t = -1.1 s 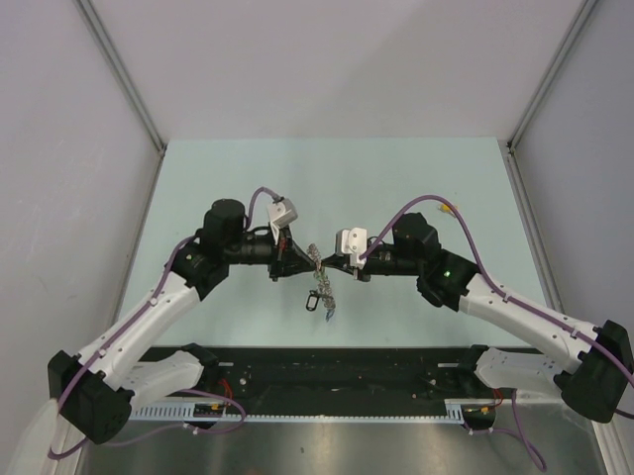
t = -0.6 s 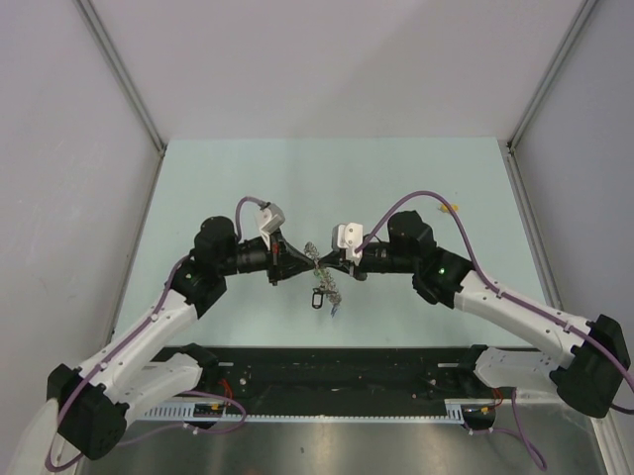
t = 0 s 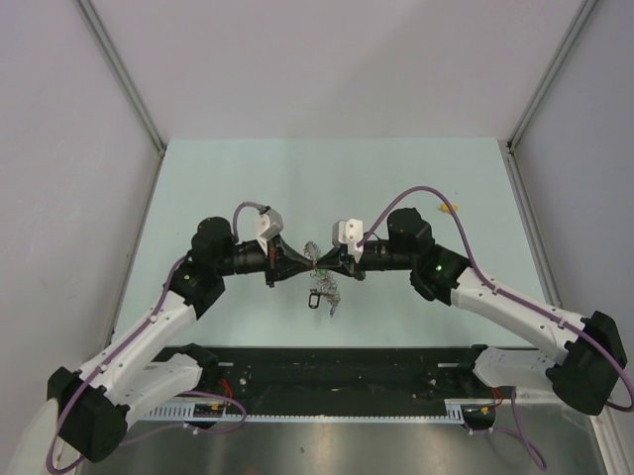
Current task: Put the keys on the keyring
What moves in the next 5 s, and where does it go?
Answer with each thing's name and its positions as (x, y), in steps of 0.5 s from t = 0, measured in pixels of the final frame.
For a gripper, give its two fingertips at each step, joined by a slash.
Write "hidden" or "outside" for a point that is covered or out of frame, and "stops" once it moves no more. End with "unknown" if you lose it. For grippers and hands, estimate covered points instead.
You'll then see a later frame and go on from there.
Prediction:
large keyring with tagged keys: (322, 278) (322, 279) (315, 294) (316, 296) (320, 298) (320, 298) (319, 293) (318, 289) (318, 293) (319, 298) (321, 300)
robot's left gripper: (314, 265)/(314, 265) (314, 267)/(314, 267) (309, 258)/(311, 270) (315, 259)/(316, 269) (321, 270)/(321, 276) (321, 274)/(321, 274) (319, 263)/(319, 263) (318, 261)/(318, 261) (311, 246)/(318, 257) (320, 263)/(321, 277) (325, 275)/(325, 283)
robot's right gripper: (315, 265)/(315, 264) (314, 264)/(314, 264) (320, 269)/(320, 269) (324, 272)/(324, 272) (325, 273)/(325, 273) (325, 272)/(325, 272) (328, 265)/(328, 265) (325, 267)/(325, 267) (328, 271)/(328, 271) (328, 273)/(328, 273) (328, 277)/(328, 277)

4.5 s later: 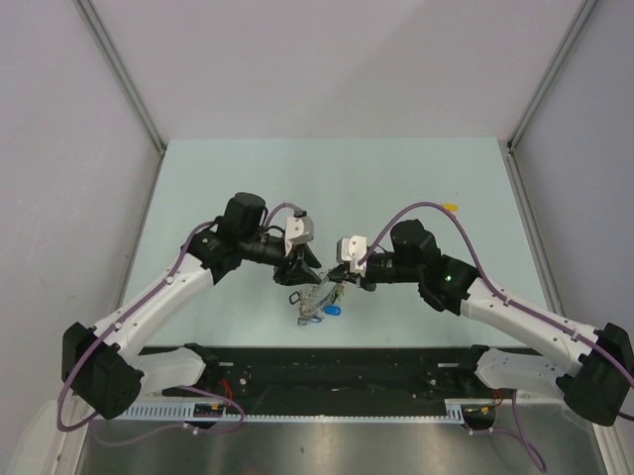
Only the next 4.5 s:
large keyring with tagged keys: (319, 298) (321, 300) (325, 296) (322, 293) (323, 286) (334, 264) (341, 233) (357, 239) (361, 244) (362, 244)
robot's left gripper: (321, 268)/(321, 280) (325, 276)/(325, 283) (325, 273)/(325, 273) (322, 268)/(322, 268) (319, 261)/(319, 261) (292, 232)/(312, 248) (232, 223)/(267, 231) (206, 251)/(243, 252) (185, 261)/(221, 258) (180, 262)/(215, 258)
robot's right gripper: (328, 274)/(328, 274) (328, 277)/(328, 277) (332, 272)/(332, 272) (332, 272)/(332, 272) (323, 270)/(323, 270) (335, 253)/(335, 253) (348, 195)/(348, 195) (375, 271)/(381, 269) (387, 254)/(418, 245) (449, 236)/(490, 233)

